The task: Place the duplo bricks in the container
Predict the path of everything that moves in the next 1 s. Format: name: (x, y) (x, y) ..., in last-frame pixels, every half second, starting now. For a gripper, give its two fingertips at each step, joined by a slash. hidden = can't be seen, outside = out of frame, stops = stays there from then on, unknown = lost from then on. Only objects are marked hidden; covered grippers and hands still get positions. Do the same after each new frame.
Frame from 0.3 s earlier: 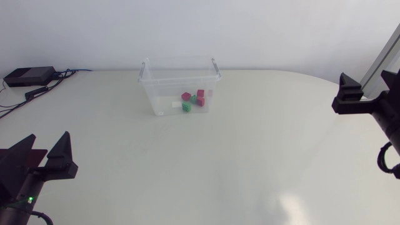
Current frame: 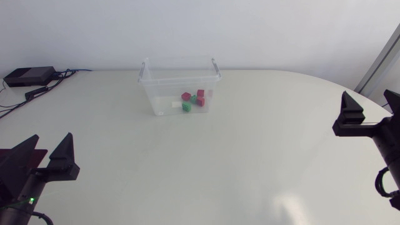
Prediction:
robot's left gripper: (41, 138)/(77, 137) (48, 138)/(82, 139) (52, 139)/(85, 141)
robot's right gripper: (337, 96)/(381, 94) (328, 118)/(369, 118) (313, 140)/(349, 139)

